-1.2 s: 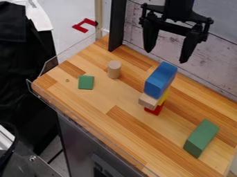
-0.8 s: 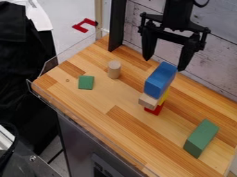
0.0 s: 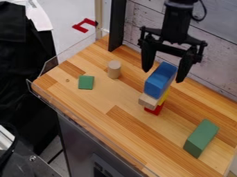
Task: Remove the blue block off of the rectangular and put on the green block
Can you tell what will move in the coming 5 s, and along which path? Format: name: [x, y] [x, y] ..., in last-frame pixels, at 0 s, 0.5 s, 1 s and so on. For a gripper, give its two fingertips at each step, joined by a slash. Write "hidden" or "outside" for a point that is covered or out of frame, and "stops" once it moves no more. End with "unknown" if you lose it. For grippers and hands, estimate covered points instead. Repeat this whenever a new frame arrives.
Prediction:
blue rectangular block: [160, 80] [160, 81] [160, 75] [169, 66] [185, 71] [197, 89] [198, 102] [199, 113] [201, 125] [201, 128] [201, 130]
black robot gripper: [146, 72]/[178, 82] [147, 79]/[173, 87] [148, 78]/[170, 85] [156, 68]/[179, 76] [171, 72]/[195, 82] [183, 90]/[207, 101] [184, 102]/[208, 113] [186, 113]/[209, 125] [187, 124]/[210, 136] [186, 126]/[210, 140] [182, 128]/[214, 146]

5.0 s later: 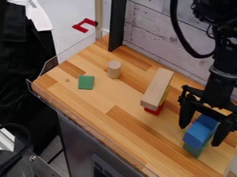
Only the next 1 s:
black robot gripper: [182, 128]/[214, 146] [178, 95]/[215, 110] [160, 62]/[197, 73]

